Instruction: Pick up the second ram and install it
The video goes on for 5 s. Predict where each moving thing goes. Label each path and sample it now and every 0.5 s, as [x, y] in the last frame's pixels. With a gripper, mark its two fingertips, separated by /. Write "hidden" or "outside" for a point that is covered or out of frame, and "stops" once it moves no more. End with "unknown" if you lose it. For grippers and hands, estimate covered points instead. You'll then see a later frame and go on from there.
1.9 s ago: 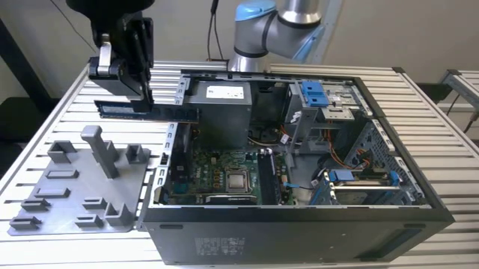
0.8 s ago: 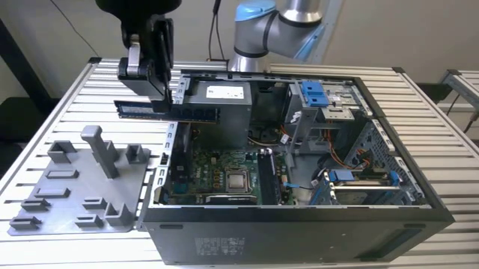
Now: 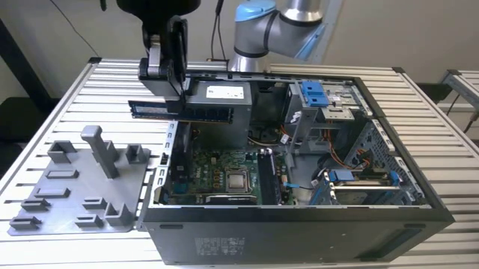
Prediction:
blue RAM stick: [180, 112] [189, 112] [197, 112] [204, 112] [211, 112] [219, 112] [225, 112] [231, 112] [238, 113] [245, 113] [254, 113]
gripper: [177, 110]/[176, 112] [185, 110]/[185, 112] [193, 110]/[193, 112] [200, 110]/[200, 112] [208, 110]/[208, 112] [215, 109]/[214, 111] [221, 109]/[221, 111] [227, 109]/[227, 111] [234, 109]/[235, 111] [243, 109]/[243, 111] [251, 109]/[251, 111]

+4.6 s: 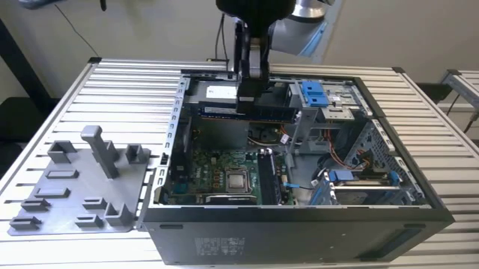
blue RAM stick: [247, 113] [256, 113] [265, 113] [274, 113] [282, 113] [285, 113] [288, 114] [291, 114] stops
gripper: [244, 109]/[244, 111] [253, 109]/[253, 111] [262, 109]/[262, 111] [271, 109]/[271, 110] [280, 108]/[280, 110] [286, 108]/[287, 110] stops

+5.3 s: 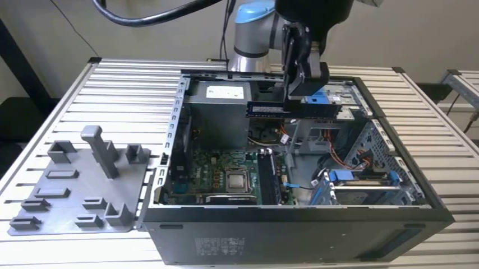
blue RAM stick: [293, 111] [292, 105] [291, 100] [289, 95] [288, 89] [286, 85] [285, 81] stops
gripper: [289, 106]/[290, 108] [288, 101]/[289, 102] [286, 95]/[287, 97] [285, 89]/[285, 91] [283, 85]/[284, 86] [282, 80]/[282, 82] [281, 77]/[281, 78] stops

